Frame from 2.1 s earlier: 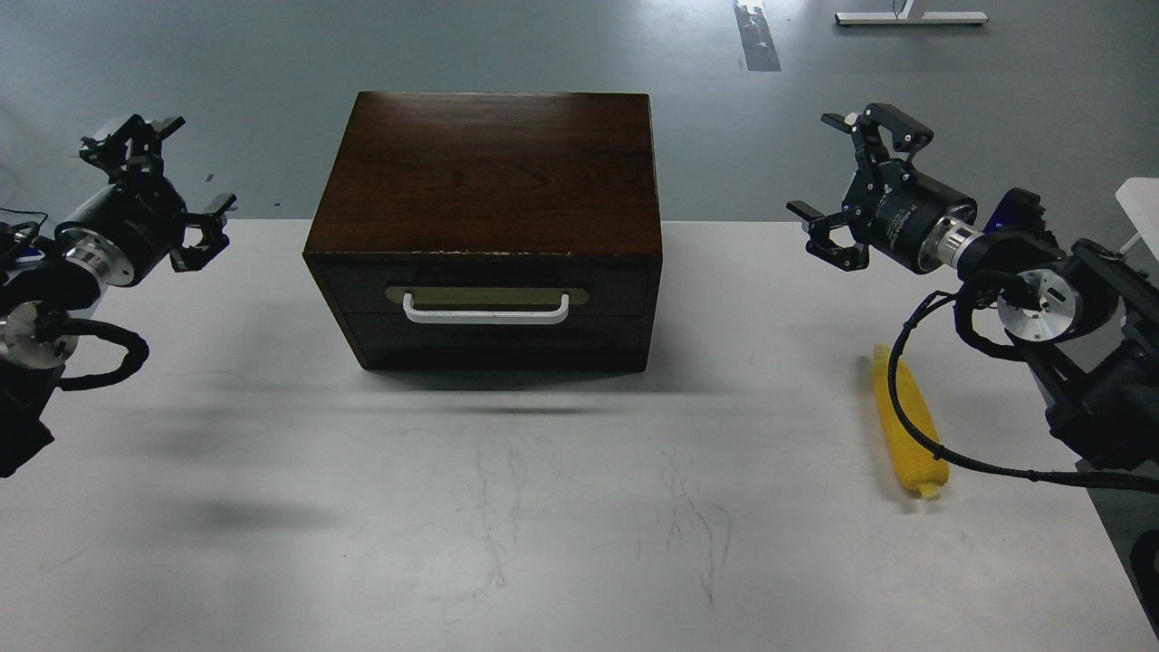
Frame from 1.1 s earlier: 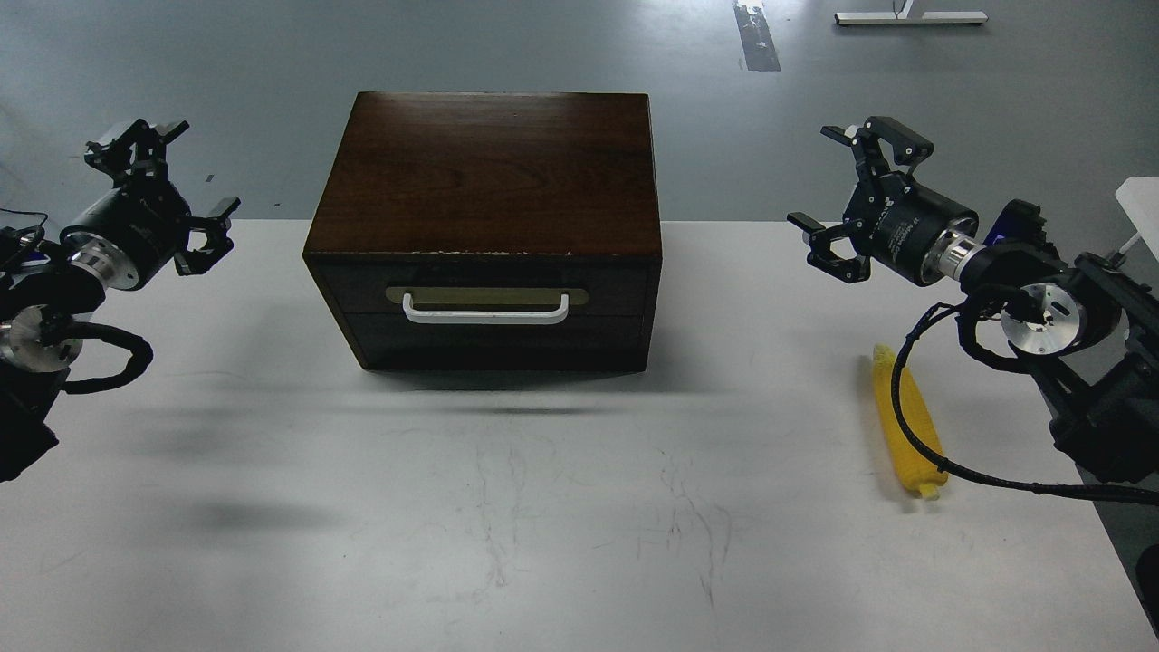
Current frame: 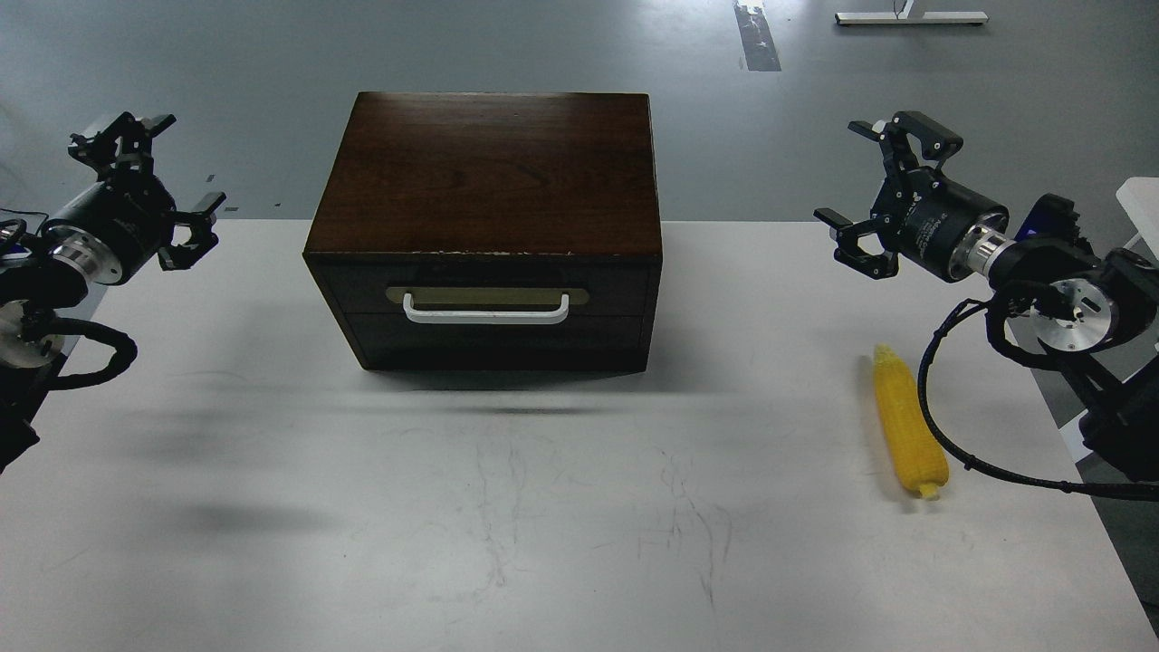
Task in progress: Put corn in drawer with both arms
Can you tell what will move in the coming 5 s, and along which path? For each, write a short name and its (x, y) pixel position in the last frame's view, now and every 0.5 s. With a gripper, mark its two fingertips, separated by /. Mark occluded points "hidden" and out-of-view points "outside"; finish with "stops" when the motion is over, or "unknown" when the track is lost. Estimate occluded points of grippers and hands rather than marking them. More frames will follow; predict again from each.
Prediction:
robot's left gripper: (155, 115)/(208, 186) outside outside outside (504, 94)/(451, 13) (554, 261)/(538, 158) (539, 342)/(542, 245) (532, 352)/(534, 266) (507, 359)/(505, 277) (497, 373)/(497, 292) (487, 386)/(490, 306)
robot's right gripper: (859, 127)/(823, 206) (857, 133)/(822, 212) (863, 142)/(828, 220) (864, 156)/(831, 233) (857, 174)/(826, 249) (853, 190)/(823, 264) stops

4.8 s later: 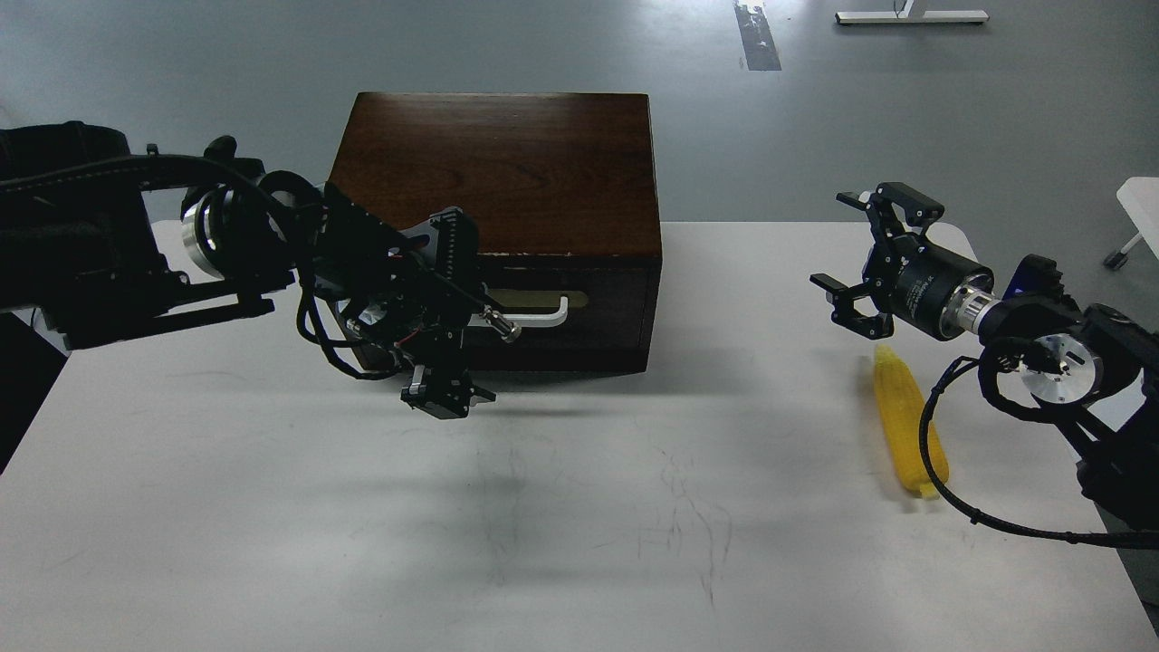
wooden drawer with white handle: (484, 290) (484, 290) (484, 290) (484, 290) (484, 290) (484, 290) (484, 293) (482, 300) (482, 308) (482, 319) (482, 325)
robot's left gripper: (487, 389)/(490, 309) (483, 383)/(486, 302) (479, 386)/(481, 306) (482, 390)/(485, 309) (485, 390)/(488, 310) (482, 395)/(486, 315) (485, 408)/(493, 327) (479, 436)/(492, 354) (480, 456)/(499, 372) (476, 493)/(500, 407) (478, 504)/(503, 417)

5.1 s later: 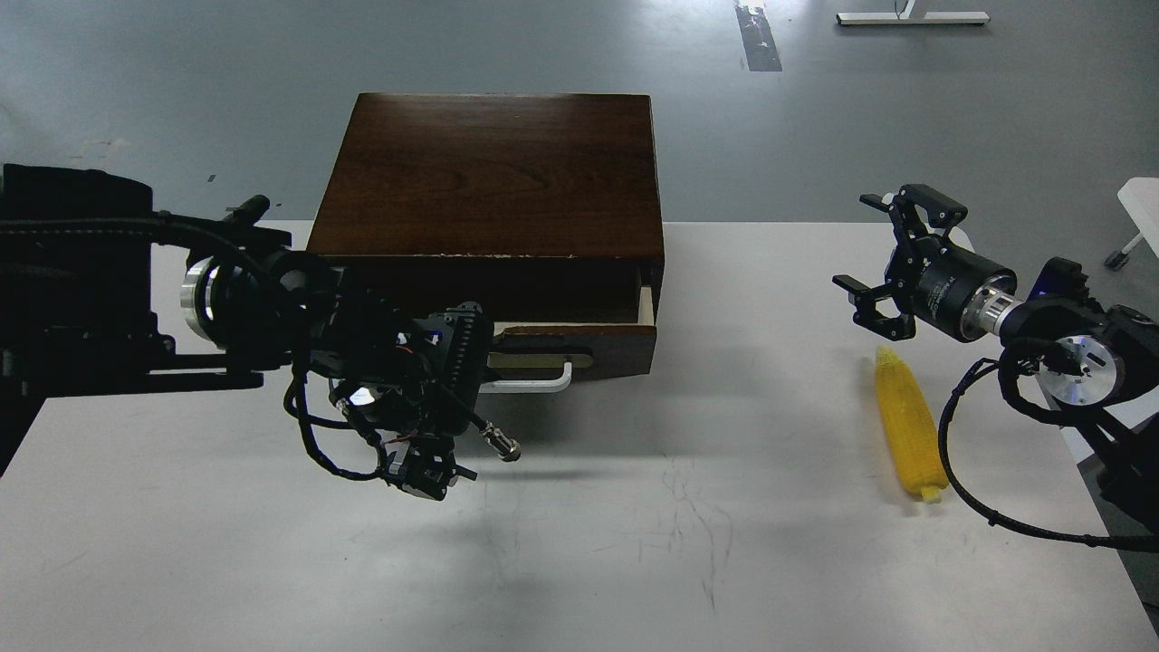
wooden drawer with white handle: (482, 326) (483, 341) (478, 355) stops
robot's left gripper: (479, 507)/(505, 420) (488, 534)/(521, 445) (488, 537)/(523, 446) (494, 532)/(530, 440) (493, 476)/(523, 380) (583, 319)/(572, 202) outside outside/(178, 50) (156, 62)/(201, 141) (159, 63)/(204, 142) (149, 55)/(196, 134)
robot's right gripper: (870, 199)/(841, 273) (871, 203)/(843, 276) (870, 205)/(841, 278) (870, 205)/(842, 278) (868, 208)/(840, 281) (864, 214)/(837, 286) (865, 194)/(836, 268) (872, 190)/(842, 264) (909, 192)/(940, 248) (919, 338)/(988, 338) (880, 413)/(912, 413)

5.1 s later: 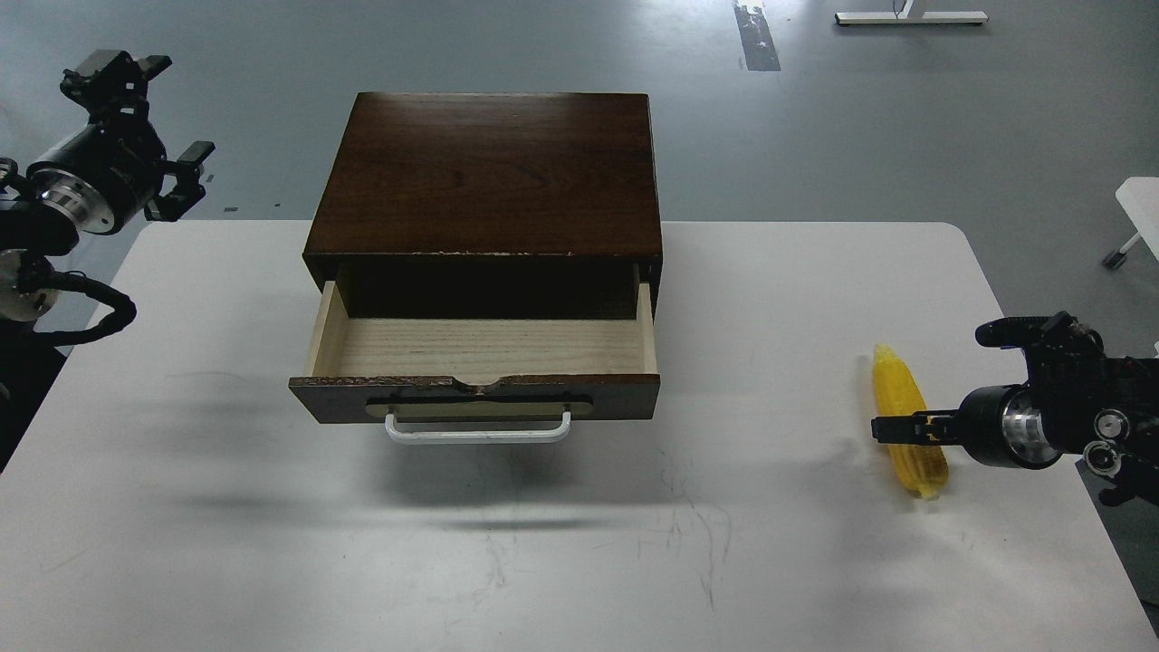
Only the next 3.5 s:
yellow corn cob: (909, 422) (850, 314) (672, 119) (493, 288) (504, 309) (521, 331) (528, 342) (530, 342)
robot's left gripper: (149, 55)/(196, 135) (151, 56)/(197, 135) (155, 48)/(200, 128) (134, 43)/(181, 124) (112, 37)/(161, 120) (113, 36)/(162, 119) (117, 36)/(166, 118) (132, 36)/(181, 119)
robot's right gripper: (890, 423)/(901, 423) (841, 317)/(841, 317) (651, 146)/(651, 146) (513, 294)/(513, 294) (531, 319)/(533, 299) (541, 342)/(549, 266) (537, 339)/(546, 256) outside

